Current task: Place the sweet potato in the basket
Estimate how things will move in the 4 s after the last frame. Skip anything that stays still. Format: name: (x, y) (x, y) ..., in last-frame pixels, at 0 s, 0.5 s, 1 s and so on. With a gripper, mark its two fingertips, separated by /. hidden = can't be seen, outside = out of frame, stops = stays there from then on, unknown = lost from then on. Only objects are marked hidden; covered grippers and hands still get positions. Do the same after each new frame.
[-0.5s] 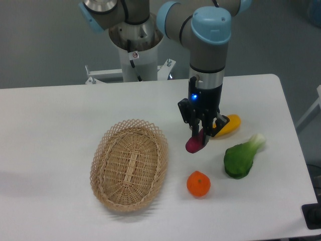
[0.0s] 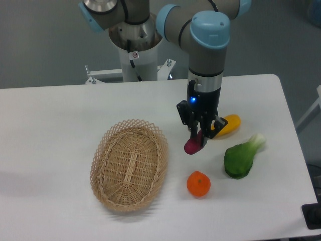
purple sweet potato: (196, 142) (173, 146) (150, 151) (136, 150) (130, 147) (134, 154) stops
gripper: (201, 143)/(196, 141) (192, 147)/(187, 144) (156, 154)/(151, 152) (138, 151)/(134, 148) (133, 149)/(129, 145) (142, 156)/(123, 141) (171, 155)/(146, 146) (224, 140)/(196, 131) (249, 108)/(225, 92)

